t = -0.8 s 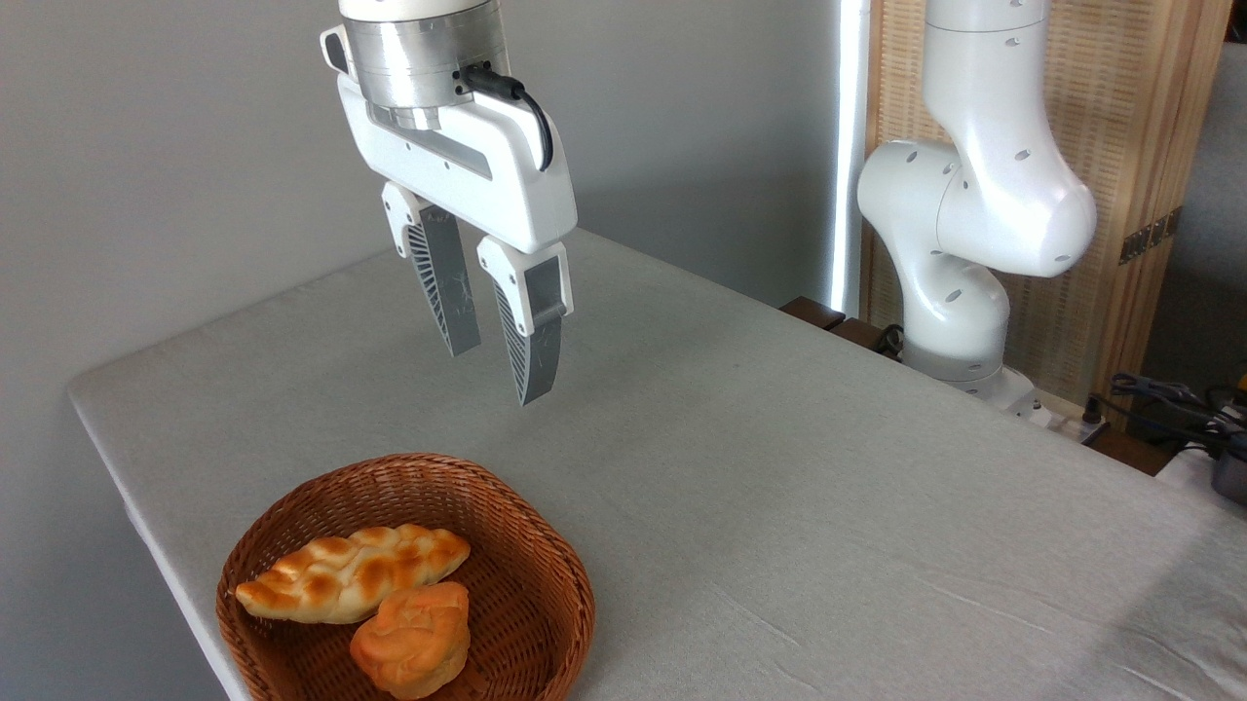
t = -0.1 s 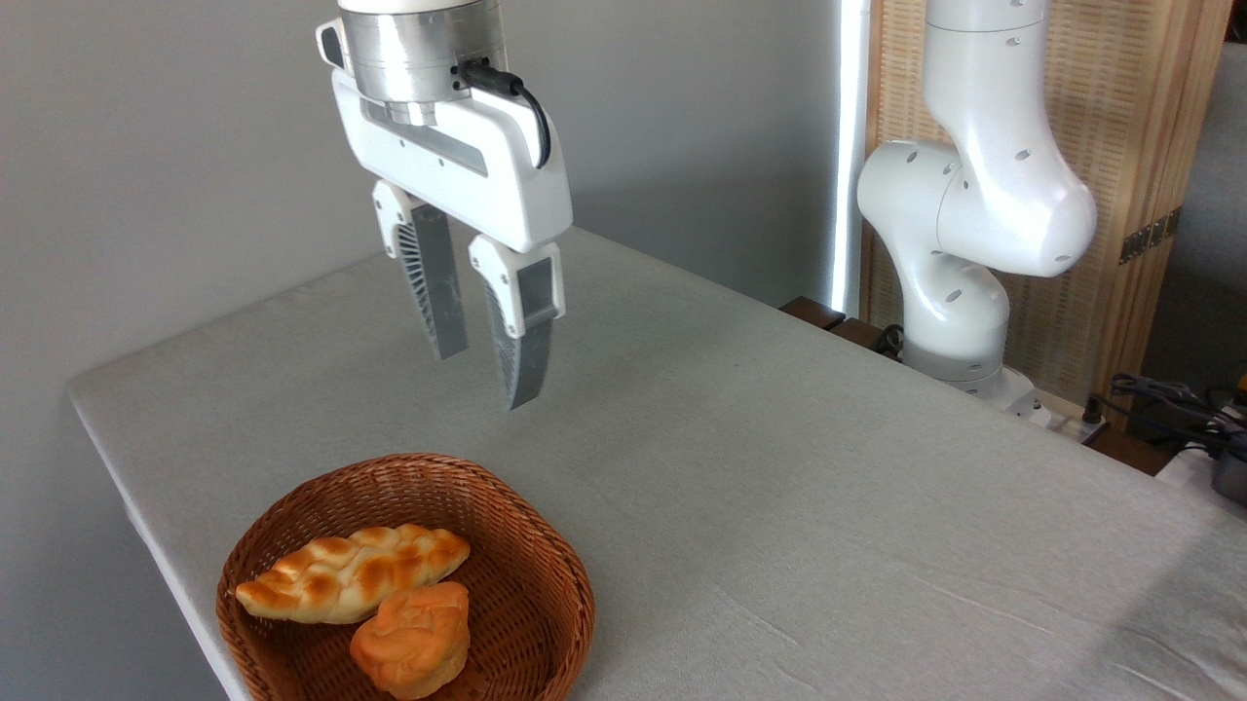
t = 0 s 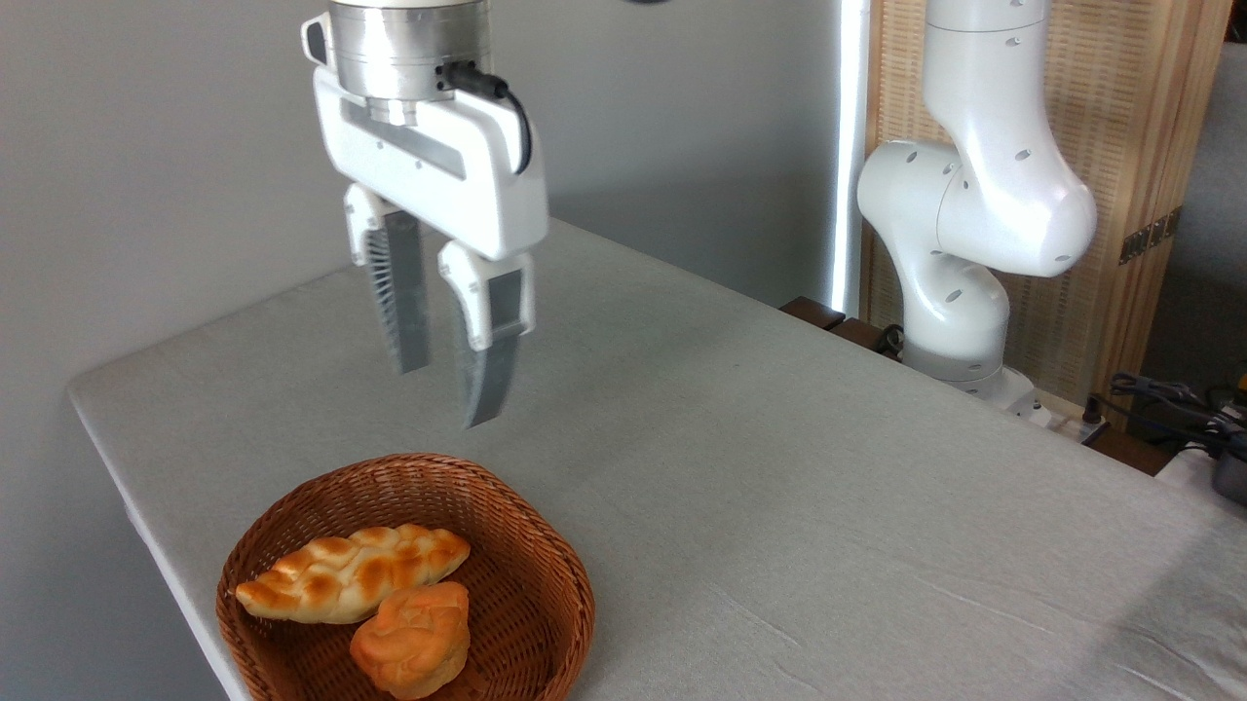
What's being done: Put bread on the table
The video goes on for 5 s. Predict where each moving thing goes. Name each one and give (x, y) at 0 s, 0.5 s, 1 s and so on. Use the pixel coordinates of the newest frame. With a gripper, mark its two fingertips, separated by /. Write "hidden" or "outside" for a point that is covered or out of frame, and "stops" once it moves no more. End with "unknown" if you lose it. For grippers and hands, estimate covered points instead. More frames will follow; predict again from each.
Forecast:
braided golden bread loaf: (353, 574) (353, 574) (353, 574) (354, 576) (355, 577) (357, 576) (432, 501) (544, 435) (629, 407) (612, 423) (610, 430)
robot gripper: (411, 370)/(479, 423) (339, 475)/(382, 532) (351, 530)/(382, 586) (356, 537)/(380, 588) (360, 545)/(378, 589) (366, 559)/(374, 584) (439, 477)/(456, 500) (546, 411)/(569, 430) (625, 389)/(647, 403) (606, 405)/(627, 419) (602, 415)/(625, 428)

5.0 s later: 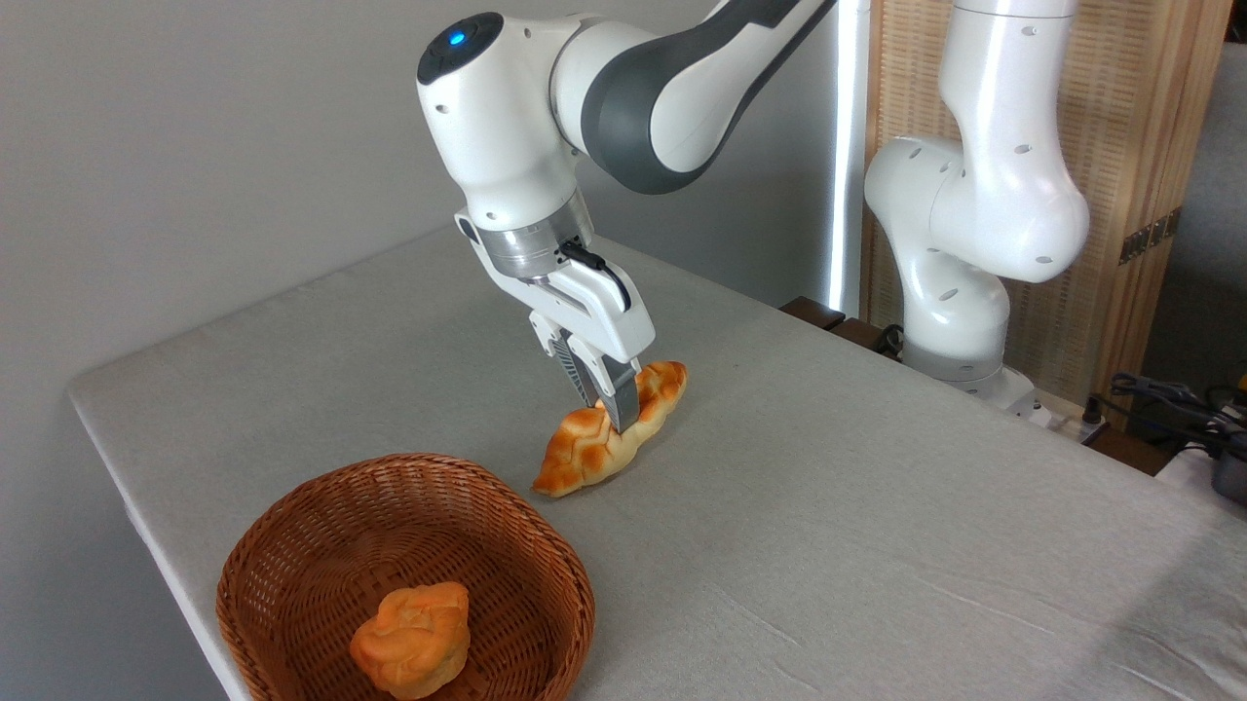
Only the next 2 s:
robot gripper: (602, 415)/(625, 428) (573, 389)/(629, 428) (507, 334)/(574, 376) (453, 294)/(528, 339) (450, 312)/(520, 356)

